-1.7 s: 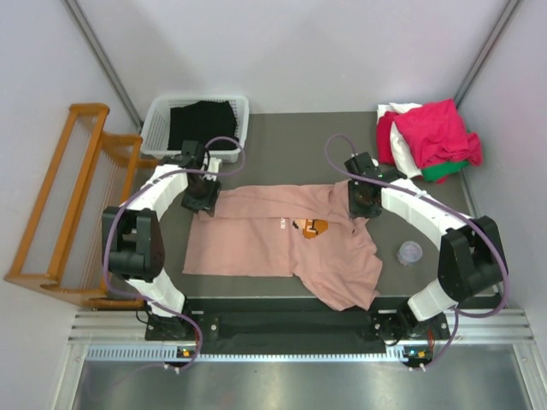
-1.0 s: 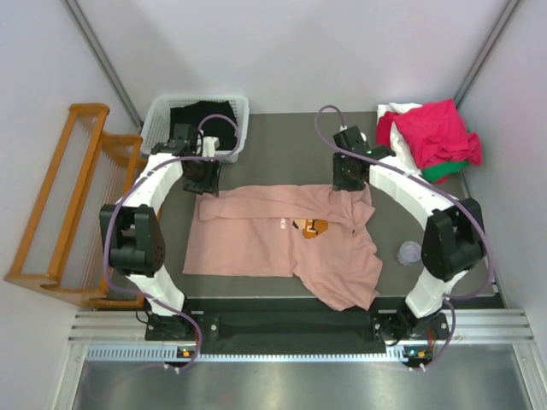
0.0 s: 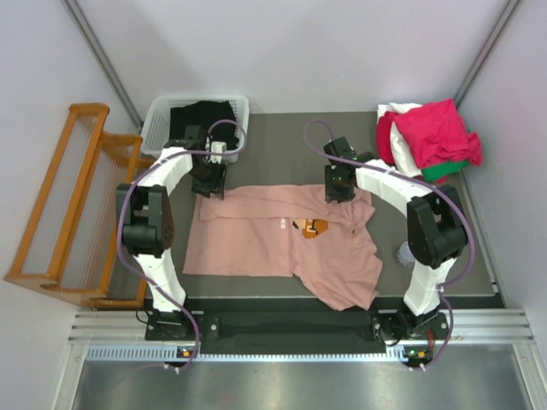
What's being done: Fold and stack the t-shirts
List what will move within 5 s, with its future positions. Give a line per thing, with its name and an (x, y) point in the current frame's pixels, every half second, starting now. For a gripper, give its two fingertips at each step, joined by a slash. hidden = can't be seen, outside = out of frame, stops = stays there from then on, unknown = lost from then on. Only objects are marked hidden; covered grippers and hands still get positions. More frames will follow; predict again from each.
robot's left gripper: (211, 197)/(223, 198) (208, 196)/(221, 198) (196, 202)/(207, 201) (201, 200)/(212, 200) (204, 204)/(208, 204) (204, 202)/(204, 202) (197, 205)/(197, 205) (191, 212)/(201, 214) (201, 216)/(211, 218) (206, 210)/(215, 211) (205, 207)/(214, 208)

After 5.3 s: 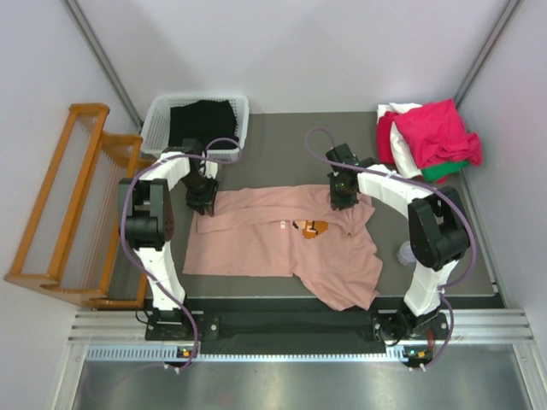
robot's left gripper: (205, 214)/(213, 215) (205, 213)/(212, 213) (202, 211)/(210, 212) (200, 213)/(209, 214) (200, 216)/(208, 216) (206, 218)/(206, 218) (205, 216)/(205, 216) (201, 220)/(201, 220) (194, 225)/(201, 227) (195, 229)/(203, 231) (188, 253)/(195, 256)
robot's right gripper: (335, 208)/(339, 208) (335, 208)/(340, 208) (336, 206)/(340, 206) (337, 207)/(341, 207) (337, 206)/(342, 206) (338, 206)/(341, 206) (338, 206)/(341, 206) (338, 206)/(341, 206) (341, 206)/(344, 206) (343, 206)/(350, 206) (332, 289)/(342, 284)

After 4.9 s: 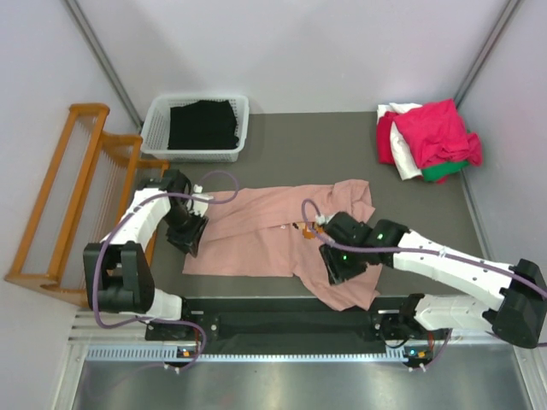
robot's left gripper: (188, 252)/(196, 255) (187, 247)/(194, 250) (190, 241)/(196, 243) (190, 248)/(195, 252) (188, 261)/(193, 264) (189, 265)/(192, 267) (190, 265)/(192, 267) (190, 265)/(192, 266) (191, 262)/(194, 263) stops
robot's right gripper: (331, 281)/(341, 276) (327, 309)/(339, 301) (327, 309)/(339, 302) (326, 300)/(339, 294) (323, 298)/(335, 291) (323, 297)/(332, 292) (330, 311)/(340, 305) (330, 311)/(338, 307) (331, 303)/(331, 303) (325, 307)/(337, 301) (326, 307)/(332, 304)

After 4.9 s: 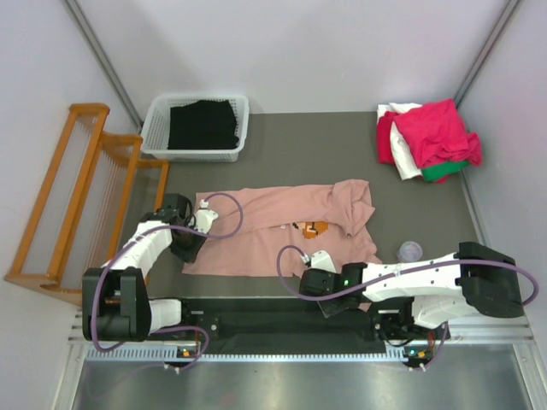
robot's right gripper: (326, 307)/(333, 304) (326, 307)/(333, 304) (326, 308)/(333, 304) (326, 307)/(340, 298) (324, 302)/(338, 294) (336, 295)/(338, 293) (336, 285)/(338, 284) (332, 293)/(343, 289) (328, 301)/(336, 297) (332, 301)/(332, 301) (332, 301)/(332, 301)

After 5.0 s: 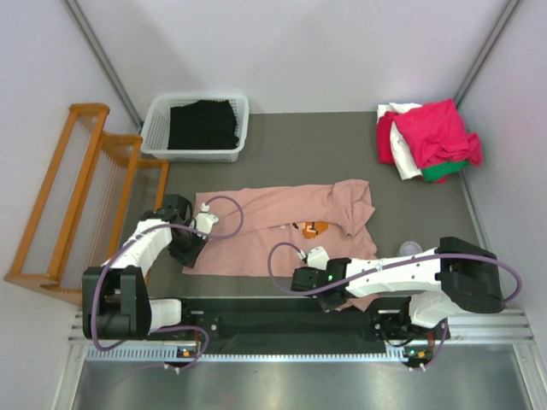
pink t-shirt: (291, 237) (291, 237) (291, 237) (291, 237) (292, 237) (294, 235) (295, 230) (298, 222) (298, 216) (297, 214) (295, 213)
robot's left gripper: (190, 264)/(193, 266) (188, 268)/(192, 271) (185, 266)/(194, 273) (180, 267)/(194, 275) (188, 268)/(188, 268) (187, 250)/(187, 250) (186, 245)/(186, 245) (189, 199)/(189, 199) (190, 201)/(190, 201) (189, 199)/(191, 200) (173, 201)/(194, 209)
robot's right gripper: (332, 301)/(332, 301) (332, 300)/(332, 300) (333, 301)/(334, 301) (334, 301)/(334, 301) (334, 301)/(334, 301) (341, 296)/(341, 296) (343, 271)/(344, 271) (356, 225)/(356, 225) (353, 195)/(353, 195) (349, 194)/(349, 194) (347, 177)/(348, 177)

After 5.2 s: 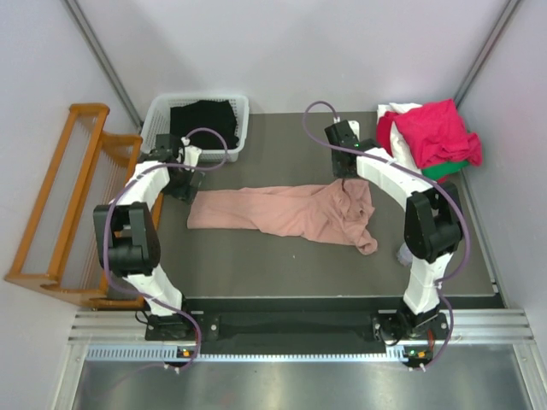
robot's left gripper: (169, 194)/(190, 202) (196, 179)/(218, 191) (203, 205)/(222, 214) (201, 201)/(220, 211) (196, 196)/(215, 208) (196, 197)/(215, 209) (198, 202)/(216, 213) (201, 185)/(219, 196) (202, 197)/(219, 208) (199, 211)/(216, 221) (199, 211)/(215, 222)
robot's right gripper: (342, 175)/(350, 174) (340, 180)/(359, 179) (339, 227)/(356, 225) (343, 203)/(359, 202) (359, 192)/(375, 192) (361, 172)/(381, 173) (330, 238)/(349, 236) (325, 237)/(344, 236) (340, 227)/(359, 227) stops

